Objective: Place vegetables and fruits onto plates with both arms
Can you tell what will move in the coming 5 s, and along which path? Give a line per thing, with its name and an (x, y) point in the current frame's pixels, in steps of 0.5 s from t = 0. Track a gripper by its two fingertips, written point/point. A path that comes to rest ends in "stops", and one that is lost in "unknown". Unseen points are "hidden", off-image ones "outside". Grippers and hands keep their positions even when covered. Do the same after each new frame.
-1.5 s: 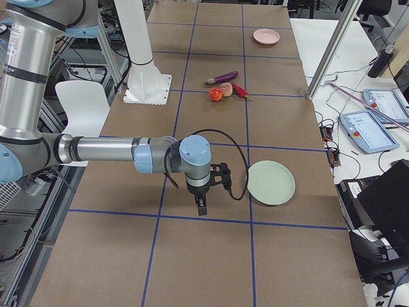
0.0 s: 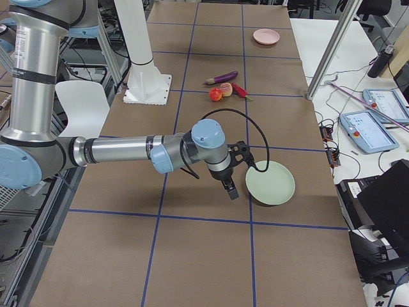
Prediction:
red round fruit: (215, 95) (215, 95) (215, 95) (215, 95) (215, 95) (215, 95) (220, 93) (227, 91) (254, 106) (259, 131) (263, 156)
robot's right gripper: (225, 176)/(234, 195) (231, 143)/(244, 159) (234, 98)/(244, 112) (230, 79)/(236, 91) (222, 85)/(227, 95) (217, 86)/(221, 96) (215, 89)/(220, 98) (225, 87)/(230, 94) (258, 99)/(265, 108) (276, 130)/(286, 141) (267, 157)/(277, 169)

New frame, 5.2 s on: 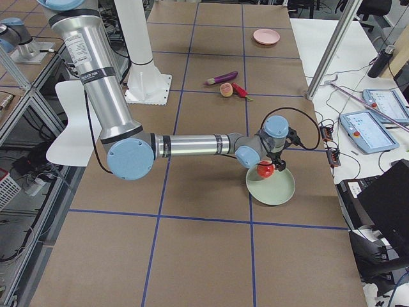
robot's right gripper: (266, 152)/(277, 166) (266, 110)/(276, 123) (251, 77)/(257, 90) (234, 77)/(237, 87) (223, 82)/(226, 90) (223, 81)/(226, 90) (225, 82)/(229, 91) (228, 84)/(232, 93) stops

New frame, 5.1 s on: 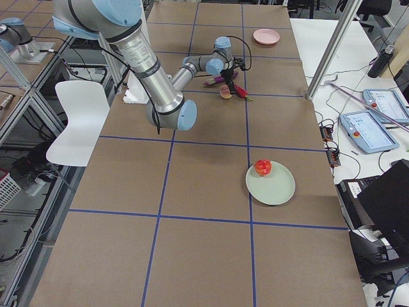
red round fruit: (263, 168) (263, 168) (263, 168) (263, 168) (263, 168) (263, 168) (263, 168) (264, 168) (265, 168) (269, 168) (272, 168)
yellow-pink peach: (225, 91) (225, 91) (225, 91) (230, 91) (242, 90) (263, 105) (280, 132) (272, 160) (266, 183) stops
robot's right gripper: (228, 85)/(232, 94) (226, 86)/(231, 95) (224, 87)/(228, 96) (223, 89)/(227, 97) (233, 85)/(238, 94) (266, 94)/(275, 104) (275, 137)/(286, 150) (266, 179)/(278, 193) (264, 173)/(273, 189) (274, 176)/(281, 195) (262, 174)/(264, 196)

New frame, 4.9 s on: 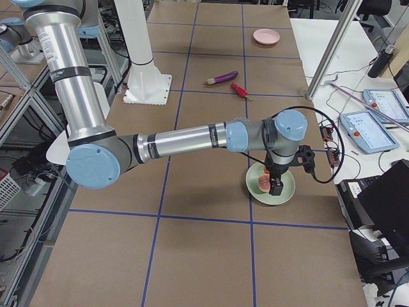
purple eggplant: (222, 78) (222, 78) (222, 78) (222, 78) (222, 78) (222, 78) (222, 78) (223, 77) (227, 75) (233, 70) (247, 56)
robot's left gripper: outside outside (233, 2)/(227, 3) (239, 18)/(233, 18) (235, 50)/(231, 52) (232, 65)/(231, 70) (228, 70)/(228, 77) (224, 74)/(225, 82) (224, 78)/(224, 82) (236, 69)/(236, 72) (260, 46)/(258, 49)
robot's right gripper: (267, 172)/(271, 194) (238, 187)/(238, 210) (232, 189)/(232, 212) stops

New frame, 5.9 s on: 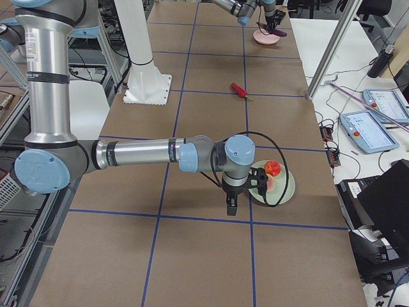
red chili pepper: (240, 91) (240, 91) (240, 91) (240, 91) (241, 91) (241, 91) (242, 91) (254, 78) (269, 50) (276, 33) (275, 27)
robot's left gripper: (271, 32)/(269, 36) (275, 27)/(269, 36) (270, 45)/(264, 53) (258, 68)/(252, 75) (244, 83)/(237, 90) (242, 88)/(235, 94) (241, 91)/(239, 93) (254, 79)/(252, 81) (273, 48)/(271, 50) (278, 22)/(275, 24) (277, 15)/(275, 17)

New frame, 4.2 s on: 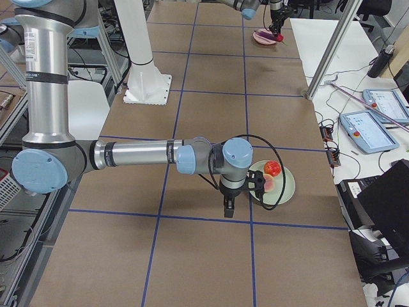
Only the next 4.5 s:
red chili pepper: (277, 36) (275, 30) (274, 24) (272, 27) (270, 31) stops
robot's left gripper: (277, 36)/(274, 38) (278, 15)/(275, 18) (275, 20)/(273, 23) (272, 26)/(266, 34) (272, 20)/(265, 27) outside/(260, 5) outside outside/(223, 2) stops
robot's right gripper: (227, 191)/(227, 213) (228, 191)/(227, 213) (228, 191)/(228, 213) (228, 191)/(228, 213) (228, 191)/(228, 213) (229, 190)/(230, 212) (230, 189)/(231, 211) (233, 189)/(234, 210) (236, 185)/(236, 206) (235, 185)/(235, 206)

